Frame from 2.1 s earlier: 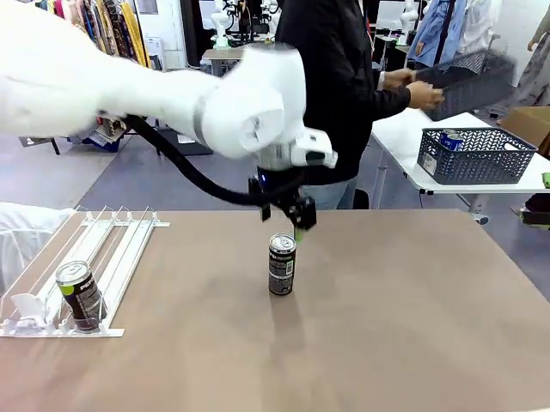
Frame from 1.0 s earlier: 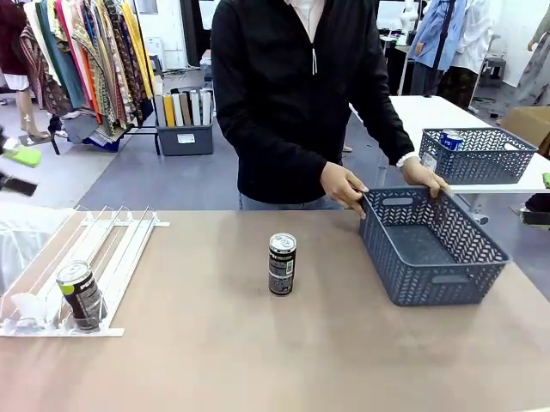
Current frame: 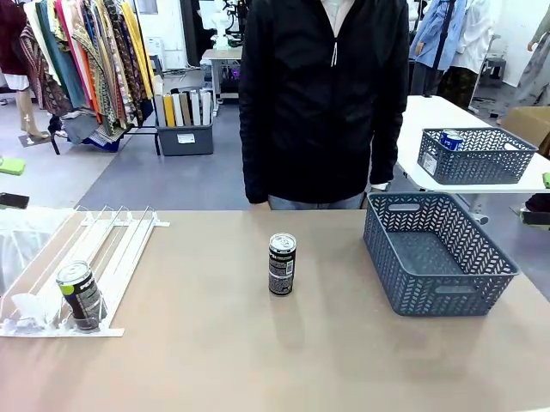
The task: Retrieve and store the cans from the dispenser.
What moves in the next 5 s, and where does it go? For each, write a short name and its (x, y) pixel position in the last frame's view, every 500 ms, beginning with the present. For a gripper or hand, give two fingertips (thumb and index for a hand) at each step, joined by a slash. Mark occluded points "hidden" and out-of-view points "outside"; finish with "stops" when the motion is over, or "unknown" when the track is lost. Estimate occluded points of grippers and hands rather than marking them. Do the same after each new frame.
black soda can: (282, 264) (282, 264) (282, 264) (282, 264) (286, 264) (335, 251) (385, 239) (434, 226) stops
black soda can: (82, 296) (82, 296) (82, 296) (82, 296) (82, 296) (82, 296) (82, 296) (82, 296) (82, 296) (82, 296) (73, 282)
hand on the left: (270, 211)/(263, 224) (271, 210)/(265, 223) (272, 209)/(266, 221) (290, 204)/(279, 222) (299, 239)/(291, 257) (319, 220)/(314, 236) (340, 201)/(336, 214) (360, 181)/(358, 192) (260, 209)/(254, 221) (266, 209)/(260, 221) (268, 212)/(262, 227)
hand on the right: (370, 201)/(375, 215) (368, 202)/(372, 216) (368, 204)/(371, 218) (357, 207)/(362, 221) (343, 209)/(348, 221) (348, 208)/(353, 220) (353, 207)/(358, 219) (358, 206)/(363, 218) (358, 208)/(364, 221) (365, 204)/(370, 217) (369, 203)/(373, 216)
robot's left gripper: (23, 170)/(28, 202) (22, 171)/(27, 202) (55, 203)/(31, 221) (47, 247)/outside (49, 245)/(1, 242) (86, 259)/(39, 258) (102, 280)/(54, 282) (109, 288)/(63, 290) (105, 288)/(59, 290) (98, 291)/(66, 292) (95, 283)/(63, 284)

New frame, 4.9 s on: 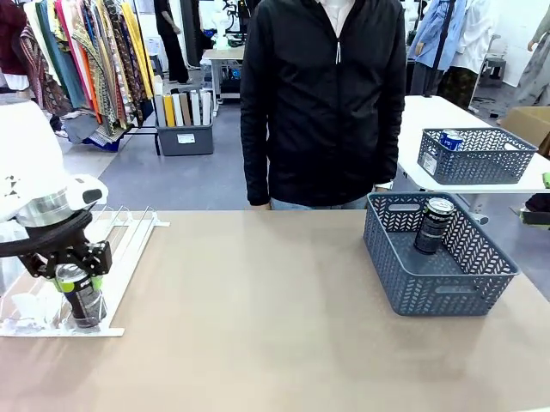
black soda can: (81, 294) (41, 230) (15, 226) (61, 210) (179, 233) (281, 267) (284, 277) (284, 286) (284, 286) (284, 286) (314, 262)
hand on the left: (271, 212)/(264, 227) (260, 210)/(253, 224) (239, 214)/(232, 230) (229, 214)/(222, 230) (233, 214)/(226, 230) (242, 214)/(235, 229) (242, 214)/(236, 230) (241, 214)/(235, 229) (248, 209)/(241, 221) (280, 228)/(274, 239) (326, 220)/(322, 233)
hand on the right: (372, 202)/(376, 215) (357, 207)/(362, 219) (334, 209)/(340, 221) (328, 210)/(334, 222) (327, 210)/(333, 223) (331, 209)/(337, 222) (335, 209)/(341, 221) (338, 210)/(344, 222) (333, 209)/(339, 222) (336, 208)/(342, 219) (339, 207)/(347, 215)
robot's left gripper: (97, 289)/(65, 289) (59, 223)/(23, 223) (20, 213)/outside (37, 208)/(1, 208) (224, 219)/(197, 212) (304, 285)/(282, 270) (299, 281)/(278, 267) (299, 285)/(275, 269) (304, 275)/(270, 255) (260, 214)/(222, 207) (100, 183)/(79, 214)

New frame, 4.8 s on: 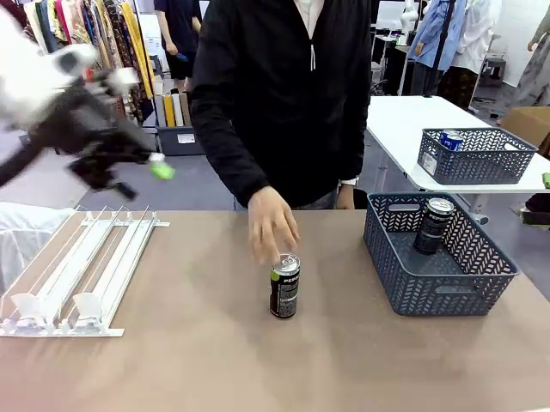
black soda can: (434, 226) (434, 226) (434, 226) (434, 226) (434, 226) (434, 226) (431, 222) (414, 204) (397, 185) (442, 79) (427, 106)
black soda can: (284, 286) (359, 227) (395, 217) (399, 226) (399, 226) (399, 226) (397, 222) (386, 205) (375, 188) (438, 86) (427, 111)
gray plastic basket: (437, 253) (437, 253) (437, 253) (437, 253) (437, 253) (437, 253) (433, 249) (418, 230) (402, 211) (469, 85) (449, 112)
hand on the left: (298, 239)/(294, 250) (369, 193)/(364, 207) (404, 193)/(410, 206) (362, 187)/(364, 196) (320, 182)/(314, 191) (301, 194)/(295, 204) (292, 201)/(287, 213) (319, 185)/(319, 205) (346, 169)/(352, 197) (426, 81)/(443, 94) (420, 106)/(430, 117)
hand on the right: (337, 207)/(344, 217) (342, 206)/(351, 212) (349, 206)/(358, 210) (358, 205)/(365, 213) (368, 202)/(374, 211) (377, 196)/(385, 205) (385, 189)/(394, 197) (384, 175)/(393, 178) (382, 161)/(393, 159) (410, 67)/(417, 71) (400, 92)/(406, 96)
robot's left gripper: (173, 180)/(143, 196) (26, 195)/(18, 235) (22, 201)/(13, 240) stops

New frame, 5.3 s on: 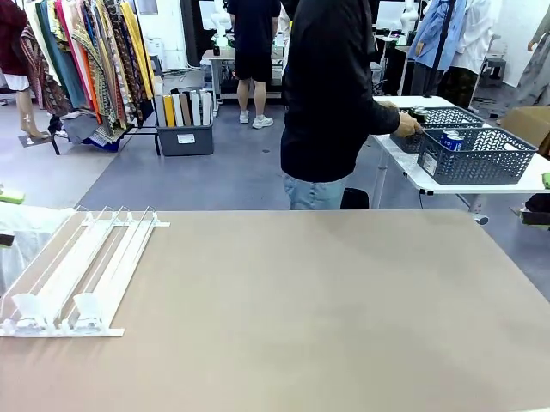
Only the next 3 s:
hand on the left: (416, 122)/(423, 131) (323, 202)/(319, 214) (211, 211)/(205, 226) (213, 216)/(207, 230) (217, 221)/(210, 235) (227, 222)/(220, 236) (241, 223)/(234, 237)
hand on the right: (394, 106)/(399, 112) (345, 189)/(345, 199) (320, 207)/(327, 217) (324, 210)/(330, 221) (328, 211)/(334, 223) (337, 204)/(343, 214) (352, 195)/(352, 203)

